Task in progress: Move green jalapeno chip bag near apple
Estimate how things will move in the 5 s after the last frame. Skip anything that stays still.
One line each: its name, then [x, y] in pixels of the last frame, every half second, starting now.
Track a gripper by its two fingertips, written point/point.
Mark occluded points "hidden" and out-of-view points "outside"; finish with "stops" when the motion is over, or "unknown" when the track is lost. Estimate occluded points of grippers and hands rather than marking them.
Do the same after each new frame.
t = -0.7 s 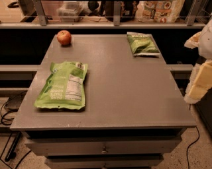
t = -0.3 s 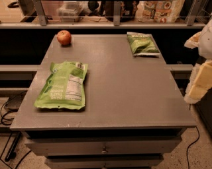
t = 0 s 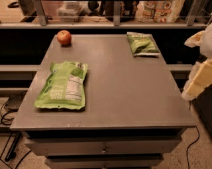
robot gripper: [185, 97]/[186, 43] [173, 79]/[185, 35] [164, 70]/[179, 32] [155, 66]/[172, 32] [146, 60]/[165, 31] [138, 53]/[160, 30] [137, 51]/[160, 31] [135, 51]/[160, 32] [134, 50]/[158, 34] [134, 50]/[156, 37] [134, 47]/[148, 39]

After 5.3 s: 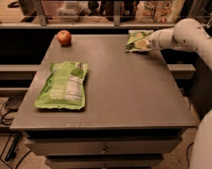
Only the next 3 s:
green jalapeno chip bag: [139, 41] [130, 37] [116, 35] [104, 36] [95, 38] [93, 39] [94, 41]
robot gripper: [134, 45]/[141, 40] [129, 36]/[133, 35] [116, 31]/[119, 31] [104, 33]/[107, 32] [95, 35]/[98, 34] [90, 39]/[97, 33] [84, 46]/[98, 29]

